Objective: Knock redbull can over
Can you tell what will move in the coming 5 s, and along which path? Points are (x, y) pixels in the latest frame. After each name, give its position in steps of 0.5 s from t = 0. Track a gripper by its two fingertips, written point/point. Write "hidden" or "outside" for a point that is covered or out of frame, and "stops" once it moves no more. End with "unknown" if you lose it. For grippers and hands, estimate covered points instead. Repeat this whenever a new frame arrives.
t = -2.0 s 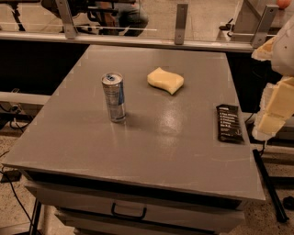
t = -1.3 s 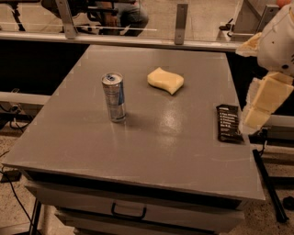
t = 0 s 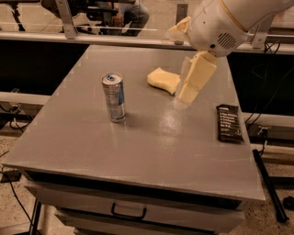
white robot gripper with yellow fingers: (180, 106)/(168, 35) (160, 89)/(156, 21) (146, 76)/(149, 13) (140, 77)/(144, 21) (129, 85)/(133, 29) (124, 93)/(129, 38) (119, 101)/(125, 47) (120, 108)/(124, 55) (121, 115)/(124, 62) (122, 121)/(123, 69) (124, 126)/(123, 74)

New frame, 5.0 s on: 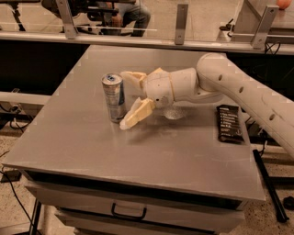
white robot gripper with yellow fingers: (124, 126)/(123, 74) (123, 127)/(123, 76) (119, 121)/(120, 80) (112, 113)/(116, 87) (108, 110)/(113, 90) (108, 110)/(113, 90) (107, 111)/(112, 90) (107, 111)/(112, 86) (112, 115)/(116, 79) (113, 108)/(115, 83) (113, 104)/(114, 86)

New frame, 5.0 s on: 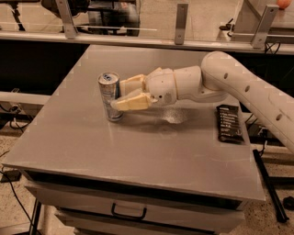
silver and blue Red Bull can: (111, 96) (110, 95) (113, 91) (116, 90) (122, 90) (128, 93) (135, 91) (138, 96) (139, 100) (139, 103) (138, 106)
white robot gripper with yellow fingers: (113, 104)/(114, 86) (112, 102)/(113, 85) (115, 99)/(116, 81) (118, 97)/(119, 81) (124, 97)/(124, 82) (130, 99)/(129, 84) (136, 97)/(134, 83) (138, 101)/(136, 88) (138, 105)/(137, 91) (140, 113)/(140, 83) (142, 118)/(144, 72)

